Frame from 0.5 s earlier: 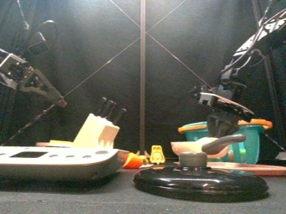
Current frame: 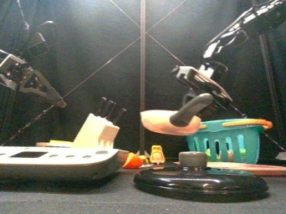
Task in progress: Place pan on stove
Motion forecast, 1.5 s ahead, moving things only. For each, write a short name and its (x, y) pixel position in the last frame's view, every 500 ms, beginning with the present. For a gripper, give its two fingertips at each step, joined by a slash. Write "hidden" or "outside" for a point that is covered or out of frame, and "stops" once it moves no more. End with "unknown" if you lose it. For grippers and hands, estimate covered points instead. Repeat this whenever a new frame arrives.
pink toy pan with gray handle: (173, 119) (116, 104) (89, 110) (71, 121)
right gripper: (184, 119)/(189, 122) (136, 111)/(142, 114) (115, 116)/(121, 120) (102, 125)/(107, 129)

